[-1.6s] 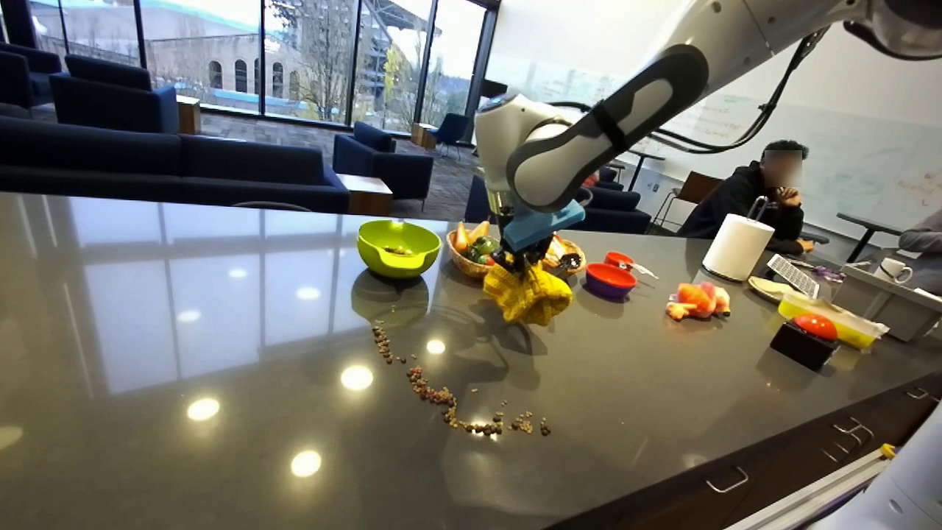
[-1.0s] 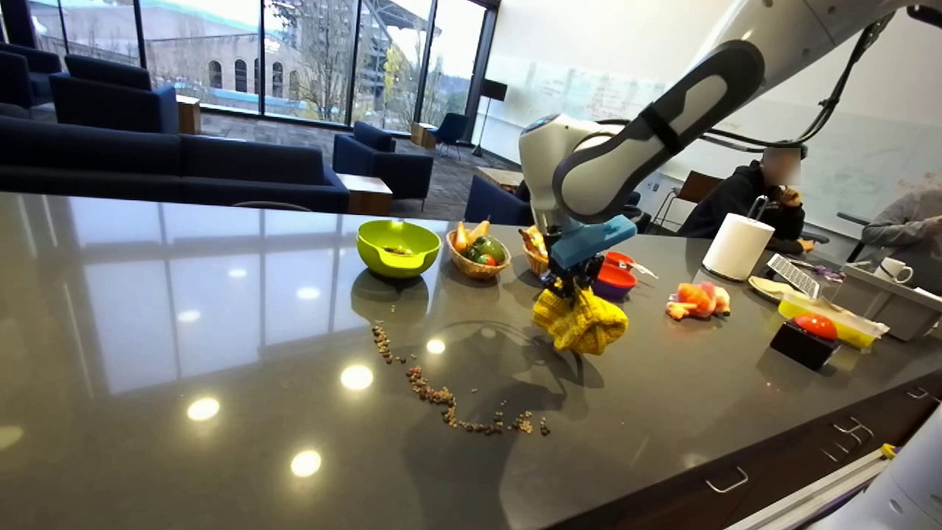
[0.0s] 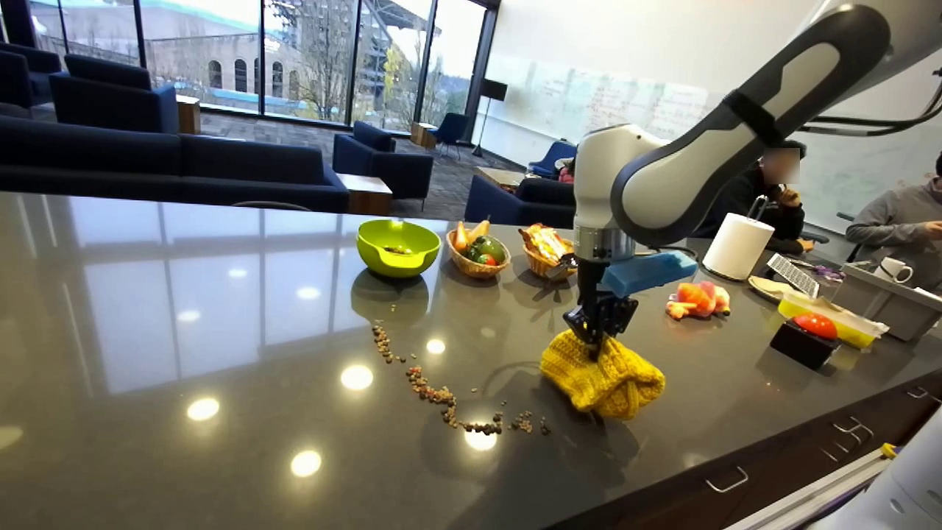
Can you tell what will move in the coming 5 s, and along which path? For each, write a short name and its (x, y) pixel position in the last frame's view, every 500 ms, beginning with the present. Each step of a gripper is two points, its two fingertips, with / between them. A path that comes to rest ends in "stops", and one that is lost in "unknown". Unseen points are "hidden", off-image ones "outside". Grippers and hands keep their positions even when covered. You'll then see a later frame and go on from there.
yellow knitted cloth: (603, 375) (578, 393) (552, 411) (506, 420) (502, 396) (508, 364) (515, 333) (543, 352) (527, 383) (484, 399) (450, 400)
scattered dried beans: (446, 397) (445, 397) (443, 397) (425, 400) (419, 400) (416, 400) (414, 400) (414, 400) (414, 400) (408, 402) (400, 403)
gripper: (601, 358)/(595, 360) (591, 378)/(585, 380) (554, 395)/(548, 398) (504, 401)/(498, 405) (471, 398)/(464, 402) (492, 367)/(486, 371) (515, 317)/(509, 320) (543, 335)/(538, 337) (527, 375)/(521, 378) (482, 387)/(476, 391) (447, 386)/(440, 390)

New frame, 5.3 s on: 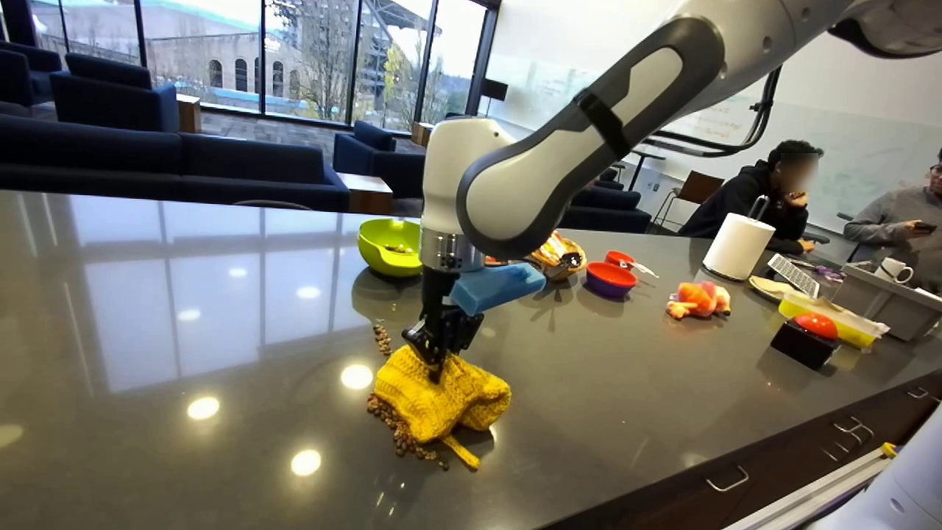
yellow knitted cloth: (440, 395) (462, 368) (484, 342) (489, 347) (492, 356) (458, 368) (425, 378) (443, 357) (460, 336) (473, 318) (479, 301)
gripper: (443, 378)/(436, 381) (467, 351)/(461, 354) (487, 322)/(481, 325) (496, 329)/(491, 332) (492, 346)/(486, 349) (459, 357)/(452, 360) (421, 371)/(413, 374) (435, 356)/(428, 360) (466, 318)/(460, 322) (480, 300)/(473, 304) (484, 282)/(477, 285)

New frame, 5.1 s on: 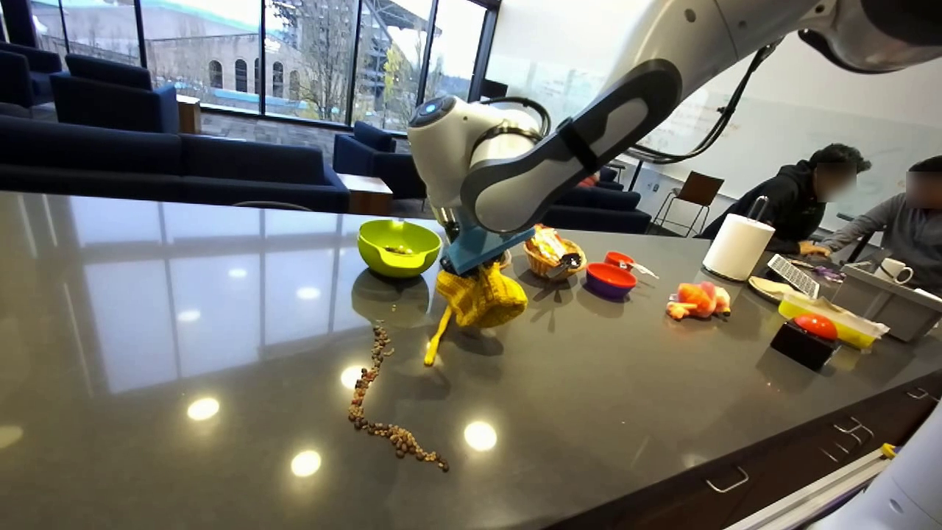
yellow knitted cloth: (481, 296) (495, 281) (527, 261) (578, 256) (626, 255) (661, 262) (675, 275) (681, 284) (687, 294) (692, 304) (698, 317)
gripper: (486, 278)/(480, 281) (502, 263)/(496, 266) (535, 248)/(529, 250) (584, 245)/(577, 246) (636, 245)/(629, 245) (674, 253)/(668, 253) (689, 269)/(683, 268) (691, 276)/(685, 274) (699, 288)/(693, 286) (705, 300)/(699, 298) (715, 314)/(709, 312)

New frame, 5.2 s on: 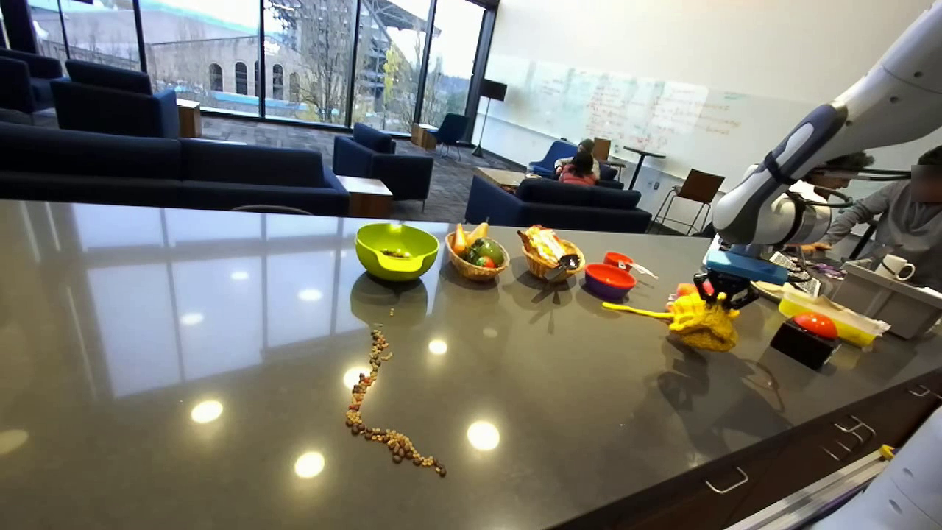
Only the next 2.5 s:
gripper: (717, 319)/(710, 317) (721, 323)/(711, 320) (721, 318)/(691, 308) (697, 300)/(658, 288) (681, 287)/(640, 279) (670, 279)/(630, 276)

